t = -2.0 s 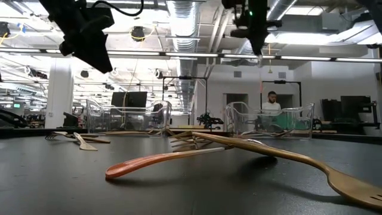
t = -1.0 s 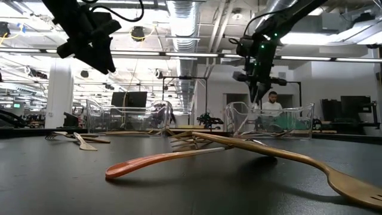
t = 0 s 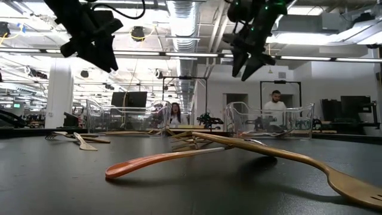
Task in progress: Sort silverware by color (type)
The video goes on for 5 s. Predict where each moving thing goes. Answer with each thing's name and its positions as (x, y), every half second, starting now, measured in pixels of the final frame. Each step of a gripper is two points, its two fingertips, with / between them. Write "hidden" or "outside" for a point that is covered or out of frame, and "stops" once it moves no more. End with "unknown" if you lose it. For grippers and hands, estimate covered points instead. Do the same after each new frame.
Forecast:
gold fork: (301, 161) (301, 161) (301, 161) (301, 161) (301, 161) (301, 161) (301, 161) (296, 158) (294, 143) (279, 119) (224, 102)
orange-handled silver spoon: (186, 155) (186, 155) (186, 155) (186, 155) (186, 155) (186, 155) (186, 155) (193, 154) (204, 152) (213, 150) (213, 150)
robot's left gripper: (111, 71)/(117, 69) (123, 64)/(127, 63) (123, 66)/(125, 64) (124, 66)/(124, 64) (121, 66)/(122, 64) (119, 67)/(120, 65) (119, 68)/(120, 66) (108, 75)/(108, 73) (107, 75)/(108, 73) (115, 71)/(116, 69) (116, 49)/(119, 46)
robot's right gripper: (232, 76)/(241, 80) (213, 64)/(224, 72) (209, 79)/(223, 89) (226, 67)/(245, 80) (233, 72)/(259, 94) (224, 103)/(256, 123) (235, 115)/(256, 131) (230, 150)/(249, 165) (236, 154)/(239, 157) (271, 87)/(272, 88) (177, 82)/(178, 83)

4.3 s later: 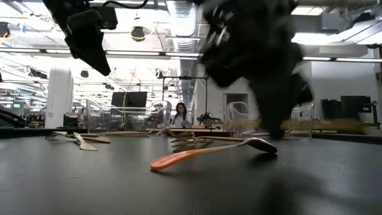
gold fork: (301, 126) (246, 109) (191, 92) (143, 79) (146, 79) (139, 114) (133, 131) stops
clear plastic bin: (129, 118) (129, 118) (129, 118) (129, 118) (136, 118) stops
robot's left gripper: (107, 75)/(109, 73) (124, 55)/(127, 53) (101, 52)/(105, 49) (95, 56)/(101, 52) (91, 57)/(97, 55) (89, 58)/(95, 56) (90, 58)/(96, 55) (91, 57)/(97, 55) (117, 52)/(121, 51) (145, 64)/(149, 60) (151, 60)/(154, 56)
robot's right gripper: (273, 134)/(274, 136) (206, 84)/(207, 85) (154, 72)/(155, 73) (139, 68)/(140, 69) (139, 70)/(140, 70) (148, 91)/(149, 91) (152, 84)/(159, 85) (187, 80)/(194, 84) (205, 68)/(214, 77) (229, 74)/(236, 85) (246, 64)/(255, 79)

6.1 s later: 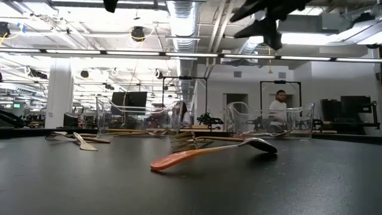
robot's left gripper: outside outside outside outside outside (76, 41)/(70, 28) (57, 76)/(50, 64) (70, 55)/(65, 40) (81, 5)/outside (55, 43)/(54, 30) (62, 18)/(61, 3)
robot's right gripper: (230, 21)/(234, 37) (209, 28)/(211, 35) (205, 15)/(206, 16) outside (188, 13)/(189, 14) (149, 17)/(150, 18) (153, 19)/(153, 21) (176, 28)/(177, 30) (196, 35)/(205, 44) (183, 26)/(194, 40) (217, 71)/(225, 77)

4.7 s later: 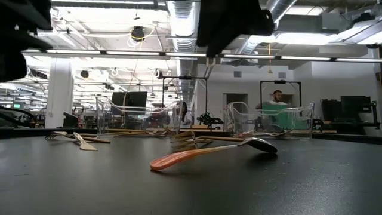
flat gold utensil: (84, 142) (84, 142) (84, 142) (84, 142) (86, 142) (90, 141) (94, 140) (156, 83) (232, 35) (309, 12) hidden
slender gold utensil: (75, 134) (75, 134) (75, 134) (75, 134) (77, 134) (80, 134) (82, 134) (91, 136) stops
robot's left gripper: (49, 44)/(49, 31) (65, 12)/outside (44, 63)/(46, 59) (64, 49)/(66, 46) (62, 54)/(63, 52) (67, 55)/(69, 54) (70, 57)/(71, 56) (76, 53)/(78, 52) (93, 49)/(95, 47) (117, 45)/(121, 42) (149, 53)/(153, 48)
robot's right gripper: (200, 46)/(210, 57) (166, 59)/(175, 68) (123, 42)/(131, 50) (81, 99)/(96, 105) (77, 116)/(92, 118) (70, 150)/(87, 150) (96, 160)/(98, 160) (145, 90)/(146, 90) (228, 42)/(229, 42) (307, 13)/(307, 14) outside

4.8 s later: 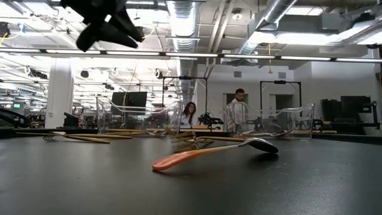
robot's left gripper: (138, 46)/(141, 41) (164, 61)/(168, 56) (170, 65)/(175, 59) (172, 68)/(176, 63) (173, 69)/(177, 63) (158, 40)/(161, 36) (119, 54)/(121, 52) (93, 70)/(94, 70) (88, 73)/(86, 72) (97, 69)/(96, 68) (100, 67)/(99, 66)
robot's right gripper: outside outside outside outside outside (374, 14)/outside (238, 43)/(253, 54) (199, 63)/(214, 74) (177, 79)/(195, 91) (199, 90)/(217, 101) (195, 88)/(212, 99)

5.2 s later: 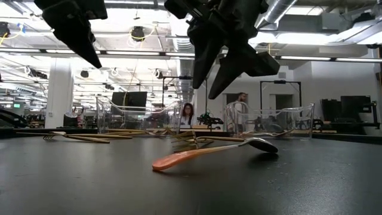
orange-handled silver spoon: (215, 150) (215, 150) (215, 150) (216, 150) (222, 147) (228, 145) (237, 127) (253, 86) (266, 96) (272, 127) (270, 134)
gold fork: (191, 143) (191, 143) (191, 143) (191, 143) (191, 143) (191, 143) (187, 142) (178, 141) (175, 140) stops
robot's left gripper: (100, 67)/(99, 66) (101, 66)/(101, 65) (103, 65)/(102, 64) (105, 64)/(105, 63) (108, 63)/(107, 61) (108, 63)/(108, 61) (109, 62)/(109, 61) (123, 51)/(125, 49) (127, 48)/(131, 46) (126, 51)/(130, 48) (78, 63)/(82, 57)
robot's right gripper: (195, 88)/(212, 98) (197, 86)/(213, 97) (210, 82)/(217, 94) (225, 107)/(218, 110) (236, 121)/(224, 123) (254, 161)/(241, 159) (239, 125)/(238, 125) (248, 69)/(248, 69) (271, 89)/(271, 89) (260, 95)/(261, 93) (250, 91)/(253, 92)

